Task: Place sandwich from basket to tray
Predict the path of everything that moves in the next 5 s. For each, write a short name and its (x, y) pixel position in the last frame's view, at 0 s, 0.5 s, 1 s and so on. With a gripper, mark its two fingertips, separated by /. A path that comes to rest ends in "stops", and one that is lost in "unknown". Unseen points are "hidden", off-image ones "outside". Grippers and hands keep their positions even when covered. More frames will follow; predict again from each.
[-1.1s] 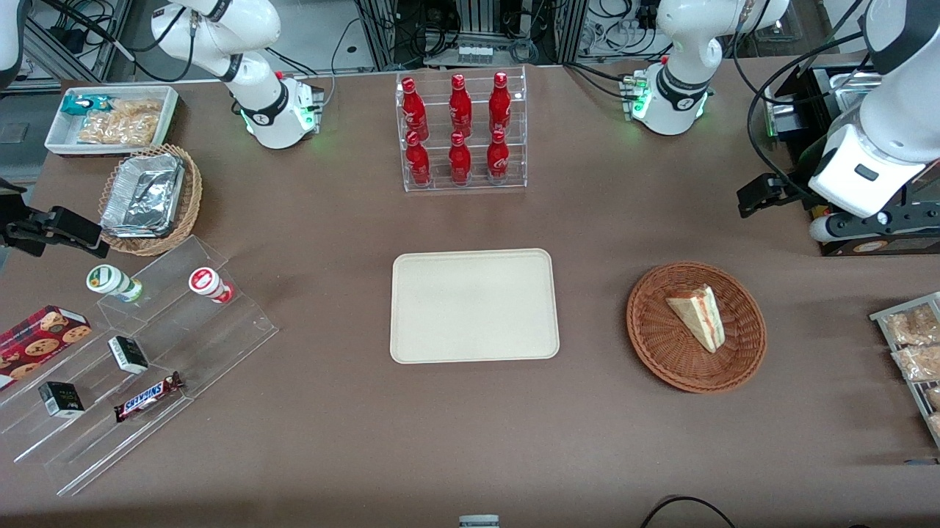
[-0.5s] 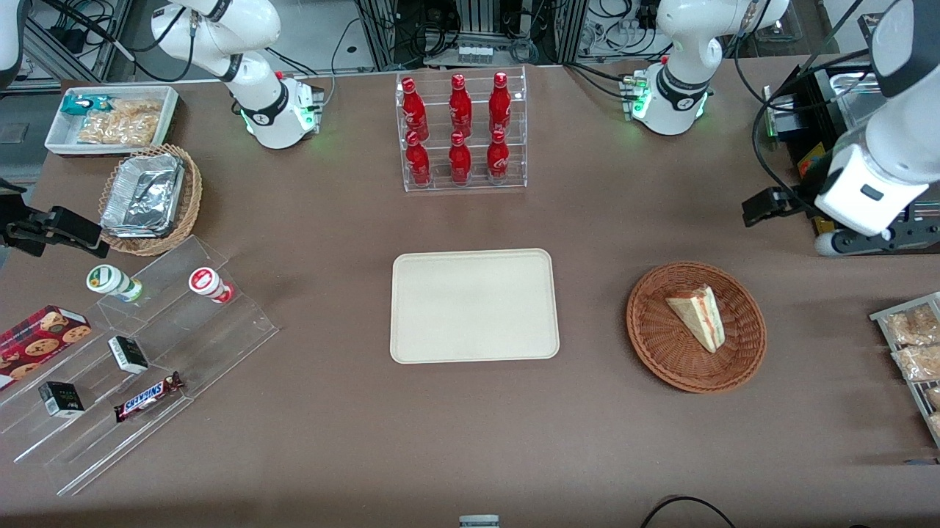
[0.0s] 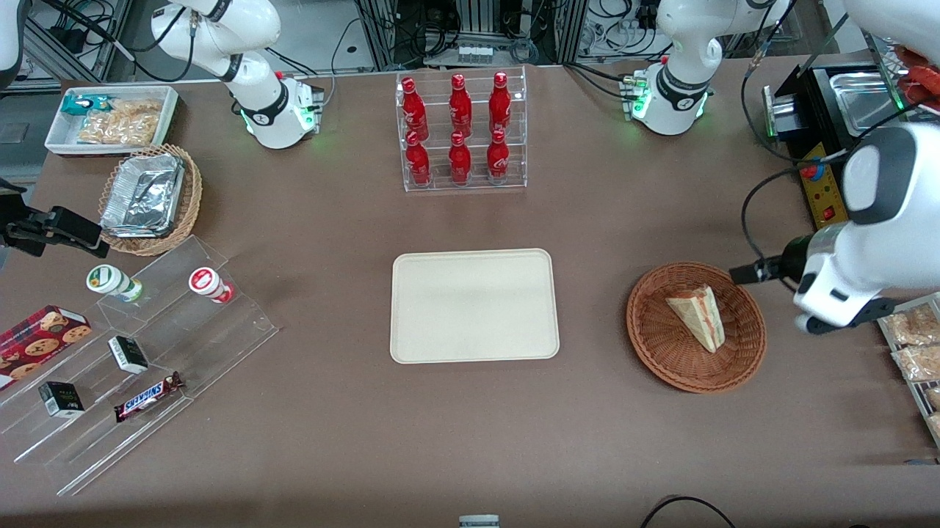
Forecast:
triangular sandwich: (701, 315) (701, 315) (701, 315) (701, 315) (703, 314) (643, 320) (579, 327) hidden hidden hidden hidden
gripper: (735, 274)/(781, 260) (696, 315)/(733, 295) (687, 308)/(721, 288) (687, 308)/(719, 286) (691, 304)/(707, 292) (688, 311)/(694, 307) (592, 306)/(599, 304) (490, 289)/(497, 288) (469, 299)/(491, 295) (467, 327)/(508, 320) (564, 343)/(610, 332)

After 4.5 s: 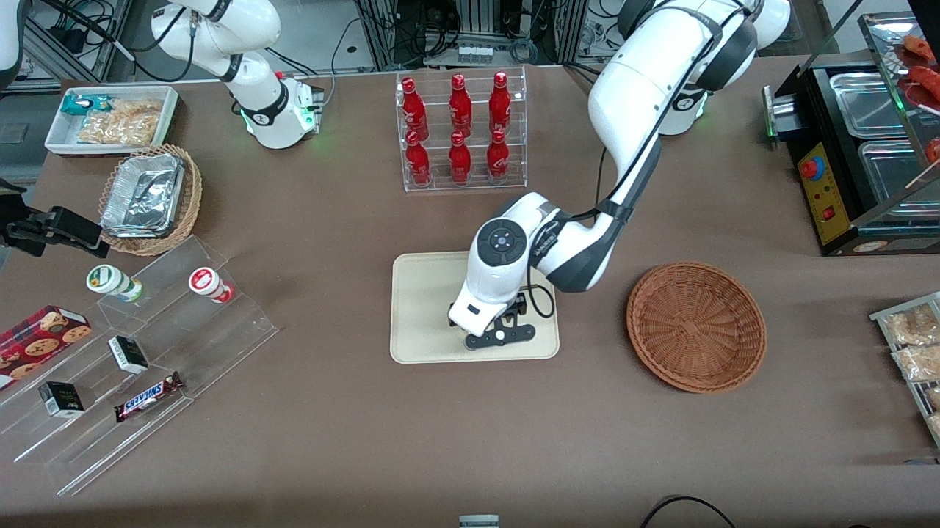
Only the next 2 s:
gripper: (466, 325)/(506, 318) (554, 343)/(600, 332) (700, 296)/(751, 290) (768, 206)/(827, 200) (758, 172)/(820, 169)

